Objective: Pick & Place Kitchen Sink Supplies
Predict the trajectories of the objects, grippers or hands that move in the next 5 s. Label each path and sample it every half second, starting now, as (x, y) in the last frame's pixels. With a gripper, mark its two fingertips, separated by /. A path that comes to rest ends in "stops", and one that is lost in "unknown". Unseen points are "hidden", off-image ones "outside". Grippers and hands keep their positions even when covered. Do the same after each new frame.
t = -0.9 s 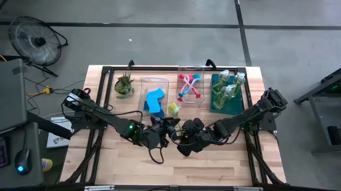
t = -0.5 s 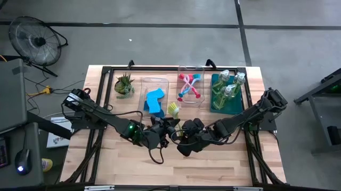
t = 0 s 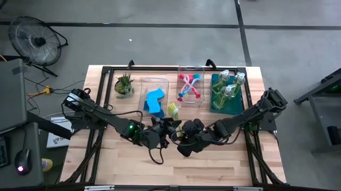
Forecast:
yellow-green dish brush: (176, 123) (176, 118) (177, 110) (180, 92) (185, 78) (192, 82) (190, 85) (189, 88) stops
robot's left gripper: (181, 120)/(178, 118) (177, 114)/(171, 111) (150, 108)/(146, 109) (133, 121)/(130, 125) (129, 133)/(128, 139) (130, 141)/(128, 148) (130, 143)/(128, 150) (130, 144)/(127, 152) (131, 143)/(129, 150) (140, 126)/(138, 134) (138, 117)/(137, 126)
robot's right gripper: (177, 138)/(179, 135) (177, 134)/(179, 132) (178, 128)/(181, 126) (178, 108)/(181, 107) (182, 88)/(185, 88) (190, 94)/(192, 94) (188, 93)/(191, 94) (187, 91)/(190, 92) (192, 87)/(195, 85) (199, 107)/(201, 103) (205, 120)/(206, 116)

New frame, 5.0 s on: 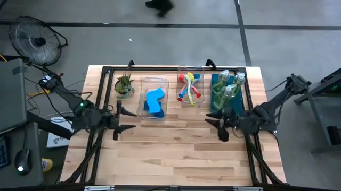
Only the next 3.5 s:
robot's left gripper: (138, 117)/(137, 126) (133, 112)/(132, 122) (131, 111)/(132, 120) (132, 114)/(132, 123) (135, 112)/(134, 120) stops
robot's right gripper: (205, 120)/(206, 116) (205, 109)/(205, 105) (208, 108)/(208, 106) (209, 110)/(209, 108) (208, 113)/(208, 112) stops

